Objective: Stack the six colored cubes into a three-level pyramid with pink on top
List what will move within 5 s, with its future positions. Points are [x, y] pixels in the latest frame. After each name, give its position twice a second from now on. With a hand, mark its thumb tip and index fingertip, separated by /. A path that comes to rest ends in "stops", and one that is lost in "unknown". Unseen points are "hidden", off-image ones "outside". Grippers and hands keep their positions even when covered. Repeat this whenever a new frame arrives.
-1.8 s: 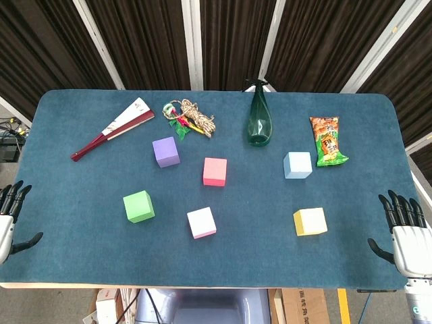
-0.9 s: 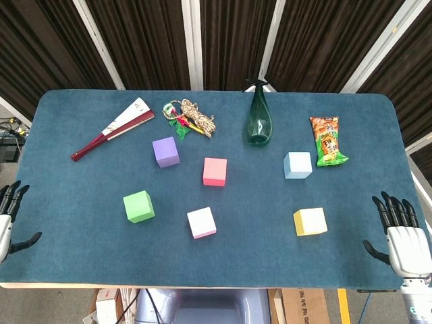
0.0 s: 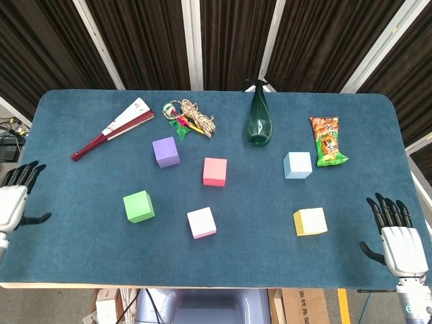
purple cube: [166, 152] [166, 152] [166, 152] [166, 152] [166, 152] [166, 152] [166, 152] [166, 152] [166, 153] [170, 157] [180, 159]
left robot hand: [51, 215]/[45, 166] [72, 190]/[67, 142] [101, 175]/[97, 130] [129, 167]/[125, 126] [150, 167]/[147, 130] [164, 166]/[162, 133] [168, 163]/[166, 136] [167, 161]/[167, 137] [164, 161]/[169, 137] [168, 166]/[175, 142] [178, 167]/[184, 143]
right robot hand: [360, 242]/[367, 198] [359, 242]/[365, 199] [360, 241]/[368, 197] [362, 238]/[369, 196] [363, 237]/[369, 195] [364, 237]/[371, 194] [364, 237]/[372, 194] [364, 237]/[372, 194] [364, 237]/[372, 194] [364, 237]/[373, 194] [367, 237]/[376, 194]

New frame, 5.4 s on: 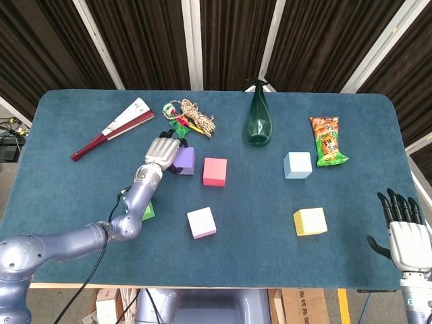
purple cube: [183, 161] [185, 163] [187, 165] [189, 166] [191, 168] stops
left robot hand: [182, 169]/[187, 146] [184, 172]/[188, 148] [185, 173]/[190, 150] [188, 175]/[192, 151] [190, 176]/[194, 153] [190, 178]/[196, 154] [191, 178]/[196, 154] [191, 180]/[198, 150] [185, 175]/[192, 134] [151, 173]/[156, 129] [96, 196]/[98, 154]

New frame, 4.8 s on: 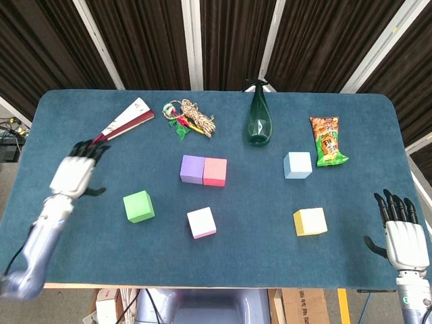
left robot hand: [105, 189]/[109, 146] [78, 211]/[76, 169] [71, 217]/[67, 174] [71, 215]/[65, 171] [67, 208]/[55, 164] [63, 204]/[46, 160] [61, 203]/[44, 160] stops
right robot hand: [365, 237]/[375, 194] [364, 237]/[373, 194] [343, 227]/[344, 183] [314, 196]/[313, 153] [284, 191]/[281, 151] [291, 177]/[292, 140] [292, 178]/[292, 146] [293, 176]/[292, 148] [296, 176]/[296, 150] stops

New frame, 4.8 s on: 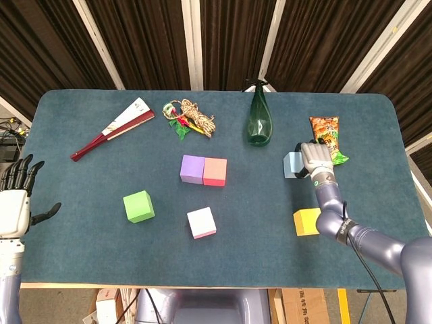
light blue cube: [298, 165] [297, 169] [291, 176] [279, 176] [271, 179] [264, 179] [256, 177] [247, 175] [245, 174] stops
left robot hand: [60, 204]/[43, 162] [58, 203]/[41, 161] [58, 203]/[41, 161] [57, 203]/[40, 161] [56, 202]/[39, 161] [55, 202]/[38, 161] [54, 202]/[36, 161] [52, 202]/[34, 161] stops
right robot hand: [296, 174]/[296, 151] [294, 179]/[295, 153] [286, 187]/[289, 160] [274, 186]/[279, 159] [265, 189]/[271, 162] [259, 188]/[264, 161] [250, 187]/[256, 160] [242, 185]/[248, 158] [239, 184]/[245, 157] stops

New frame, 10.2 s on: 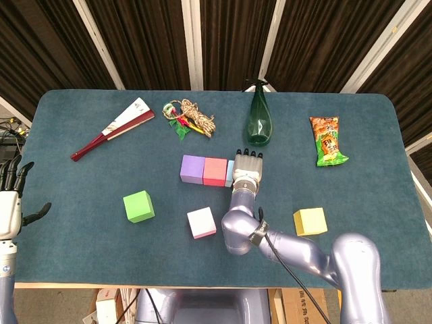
right robot hand: [234, 189]/[239, 151] [245, 195]/[250, 154] [286, 199]/[288, 157] [309, 219]/[309, 176] [311, 229]/[309, 189] [316, 238]/[312, 197] [318, 237]/[313, 201] [315, 234]/[311, 202] [309, 236]/[304, 205] stops

